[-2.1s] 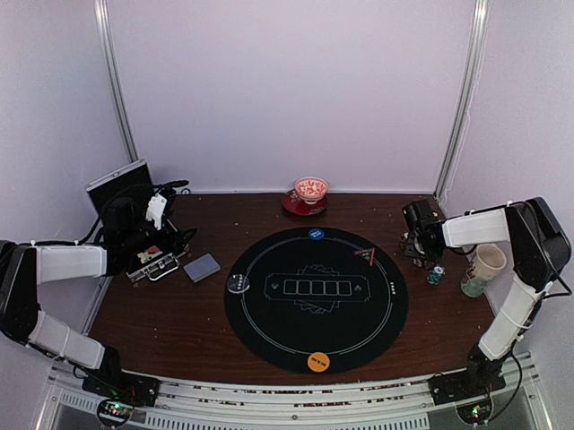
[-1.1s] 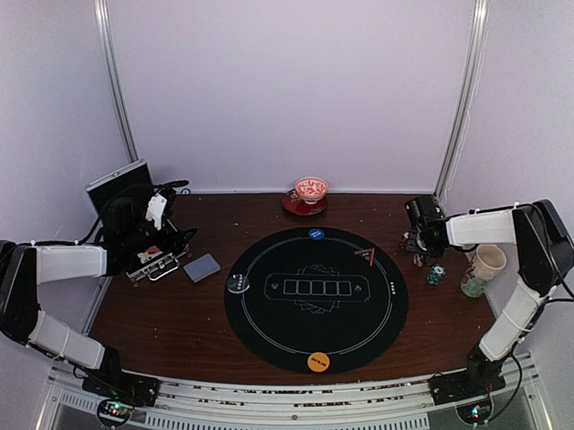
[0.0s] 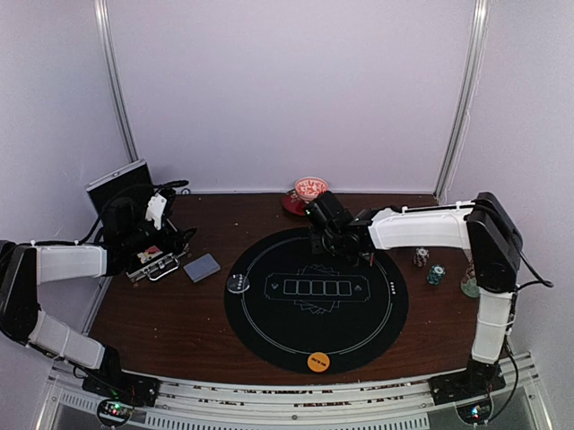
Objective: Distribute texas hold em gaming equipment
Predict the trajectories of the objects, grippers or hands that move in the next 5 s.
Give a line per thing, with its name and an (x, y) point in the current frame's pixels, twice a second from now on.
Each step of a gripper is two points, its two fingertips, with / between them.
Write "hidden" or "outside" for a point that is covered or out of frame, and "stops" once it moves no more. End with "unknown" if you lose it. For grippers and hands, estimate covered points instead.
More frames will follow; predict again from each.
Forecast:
right gripper: (313, 253)/(315, 245) (303, 246)/(305, 238) (306, 239)/(308, 232) (308, 233)/(311, 226) (318, 236)/(320, 229) (318, 238)/(321, 229) (318, 241)/(320, 228) (303, 235)/(304, 220) (296, 234)/(296, 219) (298, 243)/(297, 229) (296, 245)/(296, 231)

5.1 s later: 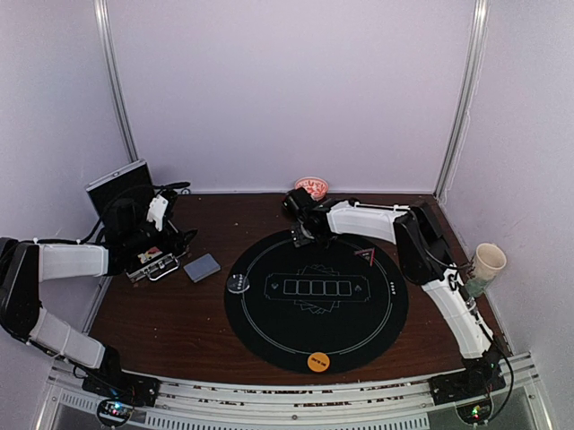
right gripper: (296, 245)/(295, 231) (299, 244)/(298, 230) (316, 237)/(316, 222) (355, 234)/(356, 219) (389, 250)/(392, 234) (399, 254)/(402, 238) (400, 254)/(404, 239) (402, 255)/(406, 240) (403, 255)/(408, 243) (404, 256)/(409, 246) (404, 256)/(409, 248)

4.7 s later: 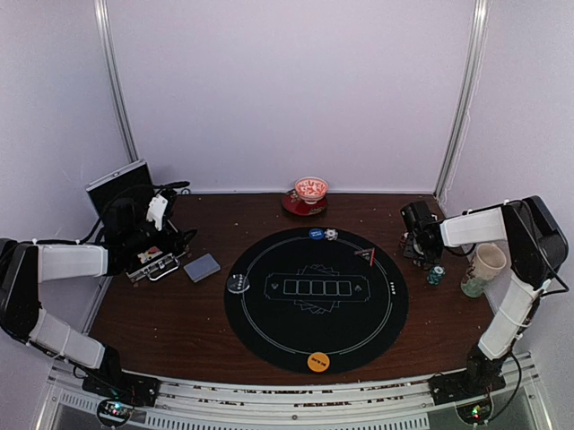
blue and white poker chips: (422, 254) (422, 254) (422, 254) (418, 250) hidden hidden hidden (294, 354) (295, 358) stops
right gripper: (404, 256)/(409, 247) (404, 256)/(409, 248) (404, 256)/(409, 248) (404, 254)/(408, 246) (373, 260)/(376, 251) (322, 297)/(321, 288) (293, 344)/(290, 334) (289, 363)/(287, 353) (291, 365)/(288, 355) (291, 369)/(288, 355) (313, 332)/(312, 312)

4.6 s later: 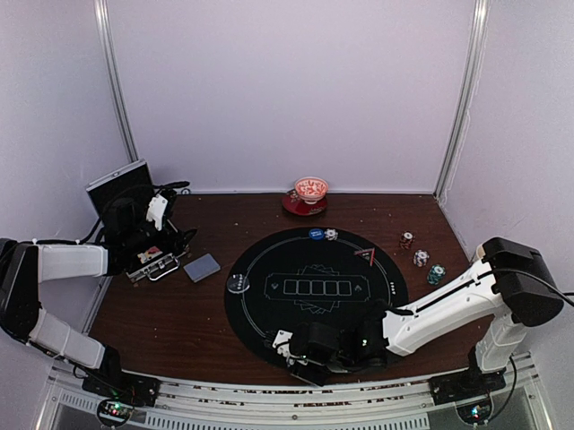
right gripper: (291, 371)/(288, 353) (321, 318)/(321, 298) (351, 265)/(353, 242) (390, 245)/(395, 223) (413, 252)/(415, 231) (412, 252)/(415, 233) (401, 254)/(406, 236) (406, 254)/(411, 237) (406, 256)/(411, 240) (407, 257)/(411, 244) (408, 257)/(412, 247)

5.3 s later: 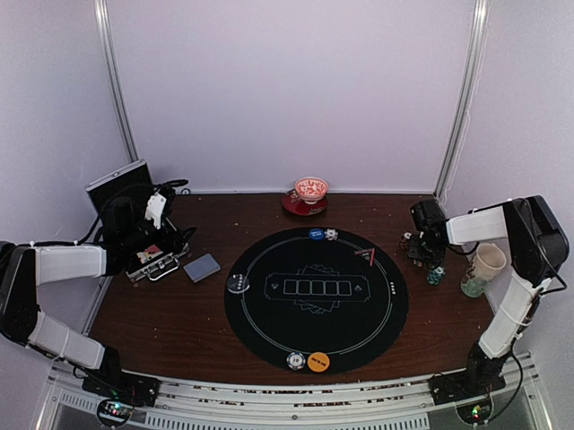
right gripper: (408, 257)/(412, 249) (408, 257)/(412, 249) (407, 256)/(410, 248) (400, 252)/(403, 244) (356, 237)/(358, 229) (275, 247)/(276, 238) (244, 262)/(244, 253) (239, 271)/(239, 261) (237, 275)/(237, 264) (236, 278)/(234, 264) (234, 281)/(231, 262)

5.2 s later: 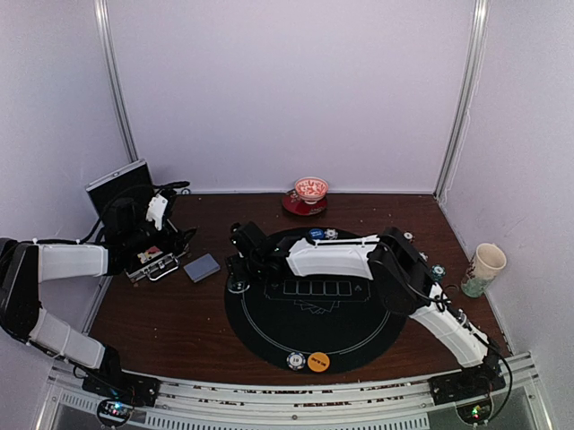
right gripper: (233, 281)/(230, 262) (282, 257)/(280, 235) (364, 250)/(365, 229) (405, 264)/(409, 246) (425, 270)/(429, 253) (425, 272)/(429, 258) (423, 274)/(428, 262) (423, 275)/(428, 266) (423, 275)/(428, 267) (422, 274)/(426, 265) (419, 272)/(423, 264)

